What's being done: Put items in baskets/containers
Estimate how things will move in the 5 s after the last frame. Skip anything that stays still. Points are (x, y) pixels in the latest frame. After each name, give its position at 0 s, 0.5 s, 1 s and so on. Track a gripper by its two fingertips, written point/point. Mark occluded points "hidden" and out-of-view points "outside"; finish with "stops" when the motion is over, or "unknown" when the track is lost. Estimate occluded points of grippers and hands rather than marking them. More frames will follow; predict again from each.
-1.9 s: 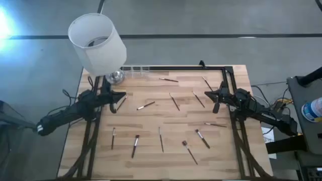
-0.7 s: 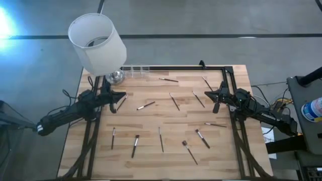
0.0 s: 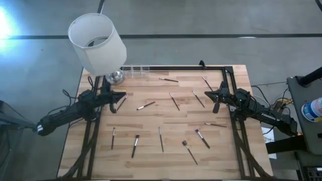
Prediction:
robot's left gripper: (126, 94)/(126, 94) (126, 94)/(126, 94) (126, 94)/(126, 94) (126, 94)/(126, 94) (126, 94)/(126, 94) (126, 92)/(126, 92) (127, 94)/(127, 94) (126, 96)/(126, 96) (126, 98)/(126, 98) (123, 111)/(123, 111) (125, 112)/(125, 112)
robot's right gripper: (204, 93)/(204, 93) (204, 93)/(204, 93) (204, 93)/(204, 93) (207, 89)/(207, 89) (208, 88)/(208, 88) (205, 89)/(205, 89) (197, 88)/(197, 88) (189, 87)/(189, 87) (189, 88)/(189, 88) (190, 90)/(190, 90) (191, 92)/(191, 92)

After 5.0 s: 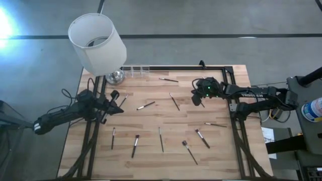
thin black makeup brush: (199, 99) (199, 99) (199, 99) (199, 99) (199, 99) (199, 98) (194, 100) (182, 105) (170, 110) (160, 114) (159, 116)
robot's left gripper: (125, 112)/(125, 112) (126, 112)/(126, 112) (128, 106)/(128, 106) (128, 105)/(128, 105) (129, 106)/(129, 106) (129, 107)/(129, 107) (132, 106)/(132, 106) (138, 110)/(138, 110) (150, 112)/(150, 115) (158, 111)/(158, 115) (157, 114)/(157, 117)
robot's right gripper: (191, 92)/(191, 92) (189, 94)/(190, 93) (193, 97)/(193, 97) (194, 92)/(195, 92) (192, 93)/(193, 93) (192, 91)/(192, 91) (188, 91)/(188, 91) (184, 92)/(184, 92) (170, 102)/(170, 102) (160, 110)/(160, 109) (159, 112)/(159, 112)

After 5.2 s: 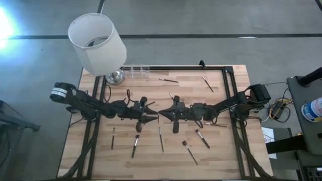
thin black makeup brush: (158, 116) (158, 116) (156, 107) (154, 86) (153, 75) (149, 72) (148, 69) (147, 68) (149, 68) (151, 69) (153, 69)
robot's left gripper: (158, 113)/(158, 117) (161, 114)/(160, 115) (158, 101)/(158, 102) (156, 77)/(156, 78) (156, 68)/(156, 68) (146, 62)/(147, 62) (147, 60)/(147, 60) (146, 59)/(147, 60) (148, 61)/(148, 61) (152, 60)/(153, 60) (154, 61)/(154, 61)
robot's right gripper: (159, 112)/(159, 112) (159, 112)/(159, 112) (161, 109)/(161, 107) (170, 97)/(170, 97) (179, 87)/(179, 87) (179, 88)/(179, 88) (178, 90)/(178, 90) (178, 92)/(178, 91) stops

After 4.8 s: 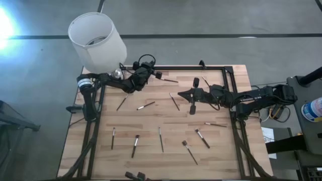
clear plastic organizer: (137, 71) (139, 72) (142, 72) stops
robot's left gripper: (152, 61)/(153, 61) (156, 61)/(156, 61) (155, 61)/(155, 61) (154, 62)/(155, 63) (153, 64)/(155, 65) (154, 83)/(154, 83) (141, 111)/(141, 111) (132, 102)/(132, 102) (126, 95)/(127, 96) (125, 94)/(127, 95) (127, 97)/(129, 98)
robot's right gripper: (178, 93)/(178, 93) (178, 95)/(178, 95) (178, 96)/(178, 96) (178, 97)/(178, 97) (178, 99)/(178, 99) (178, 101)/(178, 101) (179, 111)/(179, 111) (175, 113)/(175, 113) stops

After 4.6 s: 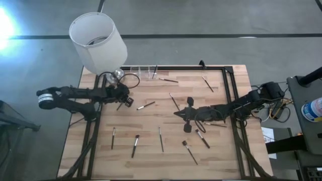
thin black makeup brush: (122, 103) (124, 105) (127, 108) (131, 111) (139, 119) (137, 130) hidden hidden hidden (143, 129) (149, 122)
black makeup brush with silver ferrule: (146, 106) (146, 106) (146, 106) (146, 105) (145, 100) (145, 94) stops
robot's left gripper: (126, 95)/(128, 96) (127, 98)/(128, 99) (130, 100)/(130, 100) (138, 104)/(138, 104) (144, 107)/(144, 107) (144, 123)/(145, 125) (148, 132)/(148, 135) (147, 133)/(147, 135) (148, 134)/(148, 134) (150, 125)/(150, 125) (154, 119)/(154, 119)
robot's right gripper: (174, 113)/(174, 113) (174, 113)/(174, 113) (174, 113)/(174, 113) (174, 113)/(174, 113) (174, 114)/(174, 114) (172, 114)/(172, 114) (172, 115)/(172, 115) (172, 115)/(172, 115) (172, 115)/(172, 115) (172, 115)/(172, 115) (164, 119)/(164, 119)

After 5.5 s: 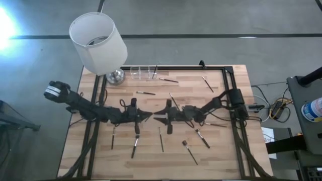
thin black makeup brush: (149, 117) (149, 117) (150, 117) (150, 117) (150, 117) (150, 117) (150, 117) (151, 107) (149, 84) (147, 73) (146, 69)
robot's left gripper: (152, 113)/(152, 113) (152, 113)/(152, 113) (152, 112)/(152, 112) (148, 113)/(148, 116) (152, 116)/(152, 120) (154, 117)/(154, 118) (154, 116)/(154, 118) (154, 107)/(154, 108) (150, 81)/(150, 81) (145, 69)/(146, 69) (146, 65)/(146, 65)
robot's right gripper: (153, 118)/(154, 114) (149, 117)/(149, 115) (149, 116)/(149, 116) (154, 112)/(154, 112) (149, 115)/(149, 115) (149, 115)/(149, 115) (149, 115)/(149, 115) (152, 111)/(152, 107) (168, 102)/(168, 102) (172, 102)/(172, 102) (171, 102)/(171, 102)

